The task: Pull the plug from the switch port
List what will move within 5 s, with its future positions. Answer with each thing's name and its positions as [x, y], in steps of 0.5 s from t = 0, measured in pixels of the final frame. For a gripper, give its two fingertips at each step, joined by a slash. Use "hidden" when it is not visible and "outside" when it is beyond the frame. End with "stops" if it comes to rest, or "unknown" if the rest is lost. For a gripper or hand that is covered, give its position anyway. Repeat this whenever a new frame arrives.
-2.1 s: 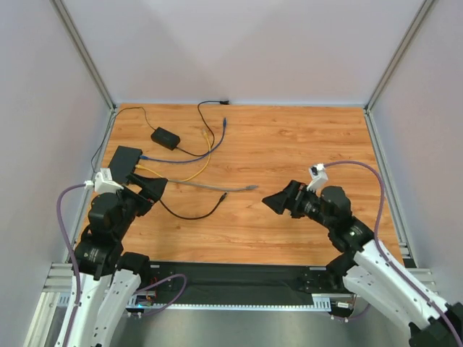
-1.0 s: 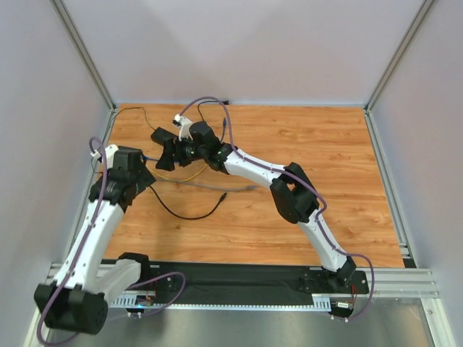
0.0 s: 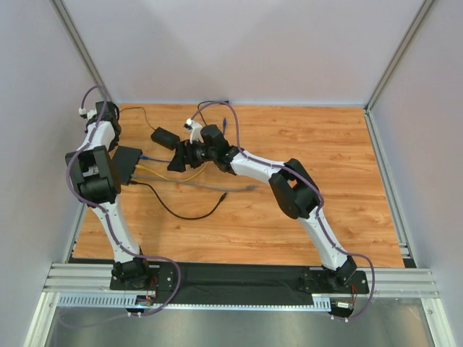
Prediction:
black network switch: [123, 165] [125, 166] [136, 172] [137, 174] [137, 174] [137, 174] [138, 175] [138, 176] stops
blue ethernet cable: [201, 157] [203, 157] [213, 156] stops
yellow ethernet cable: [192, 177] [195, 177] [206, 179] stops
grey ethernet cable: [195, 185] [197, 186] [210, 189] [211, 189] [211, 189] [211, 189] [211, 190] [211, 195] [211, 195] [211, 195] [216, 191]
black ethernet cable: [179, 216] [182, 217] [195, 220] [198, 220] [198, 220] [198, 220] [197, 222] [196, 225] [196, 225] [196, 225] [202, 222]
robot's left gripper: [99, 154]/[99, 154] [108, 164]/[108, 164] [119, 180]/[119, 180] [120, 171]/[120, 171] [132, 178]/[132, 178] [135, 178]/[135, 178] [137, 177]/[137, 177] [137, 178]/[137, 178] [127, 181]/[127, 181] [111, 180]/[111, 180] [121, 188]/[121, 188]
robot's right gripper: [168, 168]/[180, 163] [164, 167]/[176, 161] [162, 175]/[175, 170] [150, 191]/[163, 189] [154, 186]/[167, 183] [158, 186]/[170, 184] [158, 168]/[168, 168] [157, 186]/[169, 186] [148, 187]/[162, 186] [134, 200]/[143, 199] [145, 206]/[155, 207]

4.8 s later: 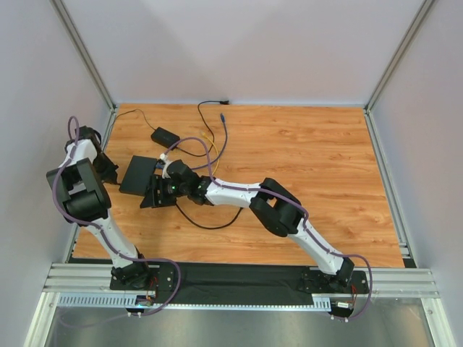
black network switch: [138, 176] [145, 178] stops
yellow ethernet cable: [207, 180] [212, 176] [215, 172] stops
grey ethernet cable: [211, 195] [222, 187] [226, 183] stops
black ethernet cable: [196, 225] [210, 218] [216, 213] stops
robot's left gripper: [116, 182]/[116, 182] [128, 195]/[128, 195] [129, 188]/[129, 188] [134, 181]/[134, 181] [139, 183]/[139, 183] [135, 185]/[135, 185] [138, 184]/[138, 184] [140, 185]/[140, 185] stops
robot's right gripper: [141, 206]/[151, 206] [151, 202]/[161, 204] [161, 195]/[169, 199] [167, 188]/[176, 193] [165, 191]/[178, 194] [154, 196]/[164, 200] [166, 185]/[172, 191] [169, 185]/[175, 190] [167, 189]/[173, 194] [164, 189]/[169, 194] [165, 190]/[168, 194]

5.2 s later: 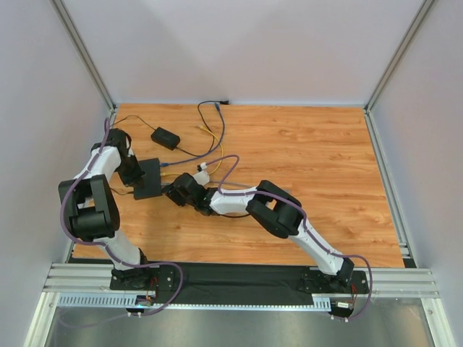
robot's left gripper: [143, 186]/[143, 186] [145, 187]/[145, 187] [146, 189]/[146, 189] [147, 189]/[147, 189] [146, 188]/[146, 188] [149, 185]/[149, 185] [150, 186]/[150, 186] [151, 186]/[151, 186] [151, 187]/[151, 187] [147, 185]/[147, 185] [133, 186]/[133, 186]
robot's right gripper: [164, 190]/[167, 193] [163, 190]/[165, 192] [164, 190]/[164, 191] [162, 190]/[168, 194] [161, 185]/[169, 185] [169, 177]/[174, 175] [161, 195]/[165, 192] [168, 184]/[174, 182] [167, 188]/[173, 186] stops

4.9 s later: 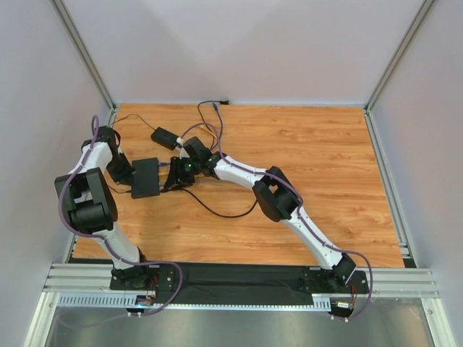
robot's left gripper: [133, 184]/[133, 184] [136, 190]/[136, 190] [138, 189]/[138, 189] [141, 189]/[141, 189] [142, 188]/[142, 188] [142, 189]/[142, 189] [141, 189]/[141, 189] [142, 189]/[142, 189] [143, 189]/[143, 189] [139, 188]/[139, 188] [133, 173]/[137, 170]
robot's right gripper: [165, 188]/[171, 189] [162, 190]/[167, 190] [161, 191]/[166, 191] [161, 191]/[166, 191] [160, 190]/[161, 190] [158, 191]/[161, 190] [159, 192]/[162, 191] [157, 192]/[160, 192] [157, 191]/[157, 191] [161, 192]/[161, 192] [165, 180]/[173, 178]

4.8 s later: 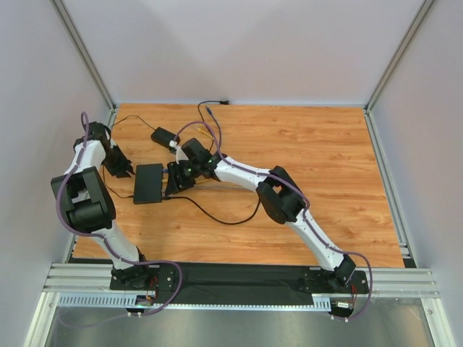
black network switch: [148, 184] [148, 184] [148, 184] [148, 184] [146, 198] [146, 201] stops
blue ethernet cable: [208, 158] [208, 158] [209, 160] [210, 163] [215, 176] stops
yellow ethernet cable: [214, 176] [214, 176] [214, 176] [214, 176] [213, 194] stops
grey ethernet cable: [226, 187] [226, 187] [226, 187] [226, 187] [224, 203] stops
black ethernet cable: [218, 220] [218, 220] [218, 220] [218, 220] [215, 236] stops
robot's left gripper: [131, 175]/[134, 173] [136, 169]/[140, 166] [147, 163]/[150, 160] [160, 156]/[162, 155] [161, 175]/[163, 174] [153, 169]/[156, 167] [151, 193]/[151, 193] stops
robot's right gripper: [167, 193]/[173, 192] [173, 148]/[181, 146] [174, 164]/[181, 164] [175, 170]/[181, 170] [176, 183]/[181, 183] [165, 188]/[171, 188] [163, 188]/[168, 189] [162, 187]/[165, 188] [162, 187]/[165, 188] [162, 187]/[162, 187] [163, 187]/[167, 189]

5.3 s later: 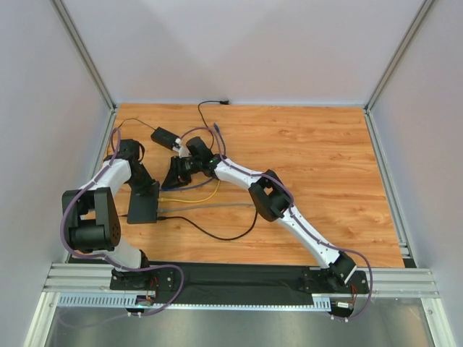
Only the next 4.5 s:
blue ethernet cable: [213, 178] [213, 178] [213, 179] [230, 167] [249, 155] [291, 162] [306, 195] [301, 198] stops
robot's left gripper: [151, 194]/[152, 193] [151, 193]/[152, 192] [147, 175]/[148, 175] [155, 184]/[159, 183] [154, 176]/[157, 175] [152, 177]/[156, 176] [130, 201]/[134, 199] [121, 200]/[128, 194] [128, 195]/[135, 189] [133, 193]/[140, 188]
robot's right gripper: [163, 188]/[165, 189] [161, 189]/[163, 189] [164, 189]/[164, 189] [166, 189]/[167, 189] [193, 174]/[193, 174] [263, 133]/[263, 133] [274, 152]/[280, 154] [192, 159]/[201, 157] [170, 188]/[176, 188] [164, 192]/[169, 193]

